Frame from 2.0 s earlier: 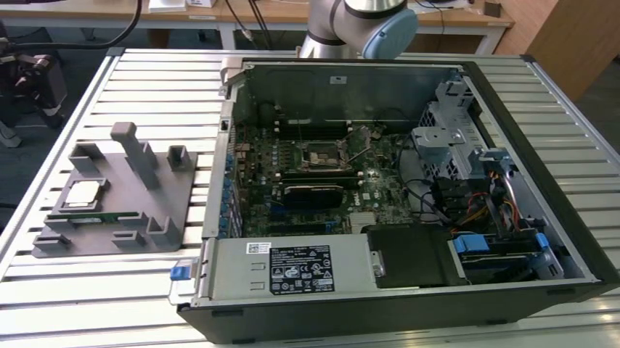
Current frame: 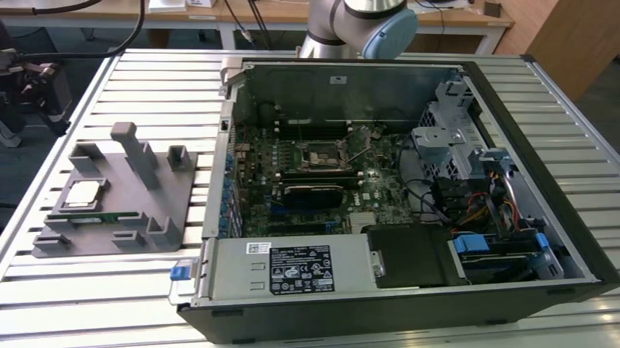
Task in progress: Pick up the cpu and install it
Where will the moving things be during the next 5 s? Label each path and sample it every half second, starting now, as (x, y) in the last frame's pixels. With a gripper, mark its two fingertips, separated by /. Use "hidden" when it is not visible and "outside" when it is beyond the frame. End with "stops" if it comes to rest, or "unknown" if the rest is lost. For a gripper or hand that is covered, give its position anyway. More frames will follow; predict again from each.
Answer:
gripper: (72, 142)/(36, 139) (72, 142)/(37, 140) (73, 143)/(37, 141) (74, 144)/(38, 141) (75, 145)/(40, 143) (77, 149)/(43, 147) (80, 153)/(45, 151) (81, 157)/(46, 156) (84, 160)/(44, 159) (89, 160)/(39, 159) (92, 164)/(42, 163)

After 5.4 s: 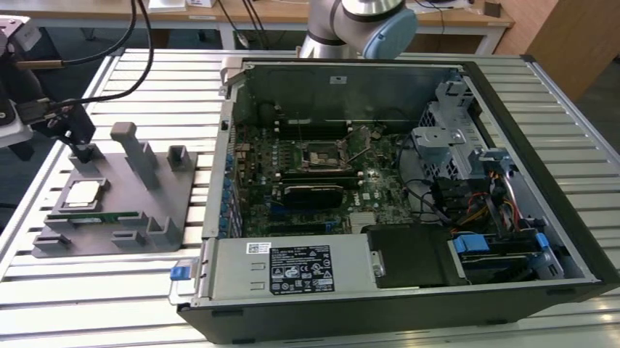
gripper: (94, 166)/(45, 166) (97, 170)/(48, 169) (99, 173)/(51, 172) (101, 176)/(53, 175) (101, 179)/(55, 179) (101, 183)/(55, 182) (104, 187)/(58, 186) (105, 190)/(60, 189) stops

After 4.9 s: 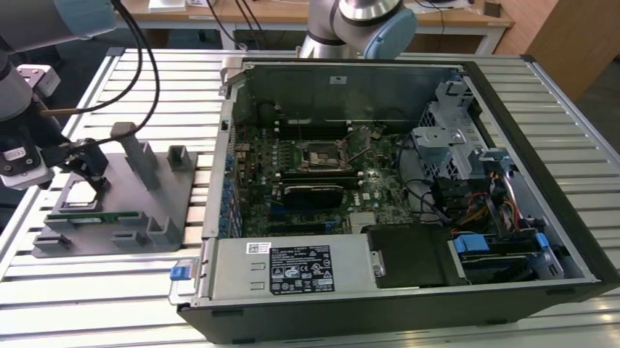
gripper: (106, 192)/(61, 192) (108, 196)/(64, 195) (110, 199)/(67, 198) (111, 200)/(68, 199) (110, 199)/(71, 199) (107, 199)/(73, 199) stops

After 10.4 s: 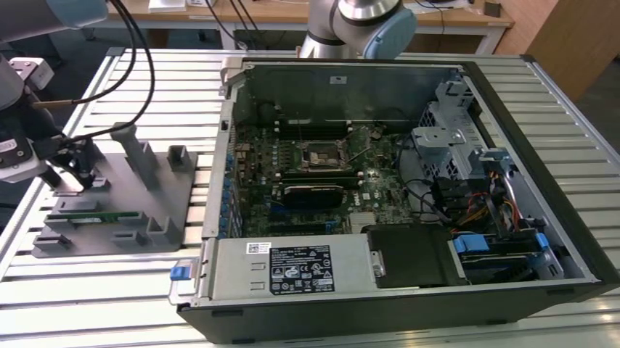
silver square CPU: (73, 185) (71, 183) (69, 181) (68, 180) (66, 178) (65, 177) (63, 175) (61, 173) (60, 172) stops
gripper: (96, 190)/(69, 190) (94, 188)/(68, 189) (93, 187)/(66, 187) (92, 186)/(65, 186) (91, 184)/(64, 184) (90, 183)/(62, 183) (89, 181)/(61, 182) (87, 180)/(59, 180) (86, 179)/(58, 179) stops

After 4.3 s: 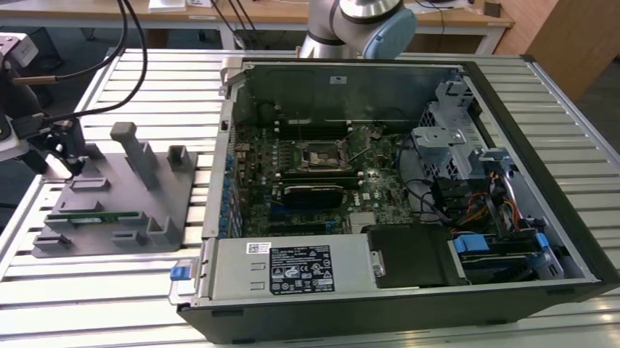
silver square CPU: (59, 171) (58, 170) (56, 168) (55, 166) (53, 165) (52, 163) (50, 161) (48, 159) (46, 157) (45, 155) (43, 153)
gripper: (85, 178)/(57, 178) (85, 177)/(56, 177) (83, 175)/(55, 175) (82, 174)/(54, 174) (81, 172)/(52, 172) (80, 171)/(50, 171) (78, 169)/(49, 169) (77, 167)/(47, 167) (75, 165)/(45, 165) (74, 164)/(44, 164) (72, 161)/(41, 161)

